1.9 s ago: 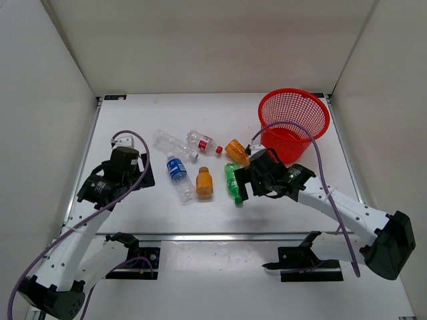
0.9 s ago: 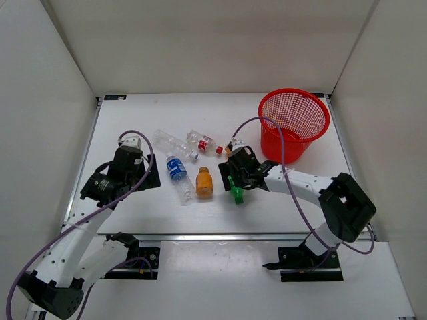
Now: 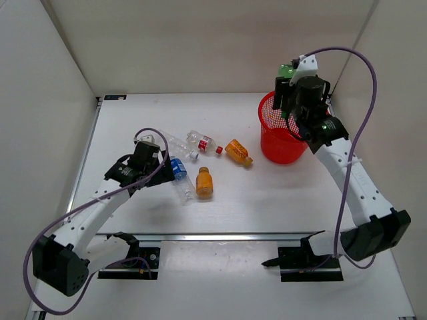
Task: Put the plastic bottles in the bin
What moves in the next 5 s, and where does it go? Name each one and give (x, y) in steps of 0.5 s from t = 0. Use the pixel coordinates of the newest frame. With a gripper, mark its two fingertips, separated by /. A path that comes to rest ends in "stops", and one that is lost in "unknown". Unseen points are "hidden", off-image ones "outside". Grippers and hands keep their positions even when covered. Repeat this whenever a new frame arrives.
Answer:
green plastic bottle: (287, 89) (283, 121) (280, 139) (280, 139) (280, 139) (280, 139) (280, 139) (280, 139) hidden hidden hidden
clear bottle with blue label: (179, 177) (179, 177) (179, 177) (183, 164) (254, 90) (278, 103) (285, 124) (285, 129) stops
left gripper: (153, 153)/(167, 151) (162, 151)/(177, 149) (168, 155)/(183, 152) (175, 149)/(188, 145) (245, 79)/(253, 75) (267, 84)/(276, 80) (265, 92)/(278, 89) (160, 136)/(176, 133) (139, 158)/(156, 154) (142, 156)/(159, 153) (147, 153)/(165, 151)
right gripper: (276, 109)/(290, 111) (278, 128)/(293, 129) (277, 169)/(293, 169) (291, 190)/(305, 194) (308, 180)/(321, 188) (301, 183)/(315, 191) (285, 190)/(300, 196) (241, 197)/(256, 194) (229, 168)/(242, 161) (231, 164)/(243, 157) (233, 159)/(244, 151)

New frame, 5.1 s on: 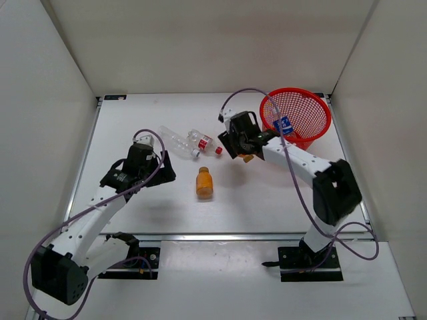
clear bottle with blue label: (285, 129) (285, 129) (286, 135) (292, 139) (292, 139) (290, 138) (285, 136) hidden (284, 136) stops
orange bottle with printed label: (239, 147) (292, 113) (302, 131) (296, 133) (299, 133) (299, 134) (299, 138) stops
orange juice bottle: (204, 183) (204, 183) (204, 183) (214, 169) (261, 100) (293, 95) (300, 127) (301, 131) stops
clear bottle with red label: (204, 143) (204, 143) (204, 143) (204, 143) (204, 143) (204, 143) (204, 143) (204, 143) (204, 143) (204, 142) (209, 134)
left gripper: (148, 152)/(166, 151) (178, 147)/(196, 147) (195, 157)/(214, 156) (208, 147)/(224, 149) (248, 82)/(269, 96) (259, 76)/(280, 91) (206, 102)/(225, 101) (131, 150)/(147, 144) (132, 155)/(147, 149) (132, 156)/(148, 151) (132, 159)/(148, 154)
right gripper: (233, 158)/(244, 151) (282, 117)/(295, 117) (296, 117)/(311, 119) (331, 152)/(344, 161) (322, 169)/(335, 178) (312, 176)/(326, 183) (292, 170)/(308, 172) (229, 152)/(243, 145) (210, 142)/(223, 136) (203, 146)/(215, 139) (206, 139)/(216, 134)

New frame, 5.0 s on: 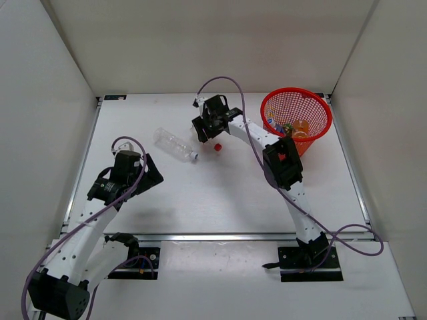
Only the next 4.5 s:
clear bottle with red label: (205, 137) (255, 88) (288, 121) (288, 126) stops
clear unlabelled bottle: (175, 145) (175, 145) (175, 145) (175, 145) (177, 139) (239, 99) (275, 100) (296, 104) (302, 105) (302, 105)
left gripper: (132, 159)/(148, 154) (135, 155)/(151, 149) (149, 135)/(163, 129) (163, 133)/(178, 123) (166, 133)/(178, 124) (228, 87)/(239, 82) (266, 88)/(277, 83) (252, 89)/(267, 83) (170, 126)/(188, 120) (111, 157)/(130, 149)
right gripper: (203, 142)/(212, 137) (247, 98)/(258, 96) (280, 108)/(294, 108) (335, 130)/(350, 137) (339, 147)/(354, 157) (320, 165)/(335, 174) (312, 171)/(327, 180) (307, 176)/(322, 183) (288, 188)/(304, 191) (273, 194)/(290, 195)

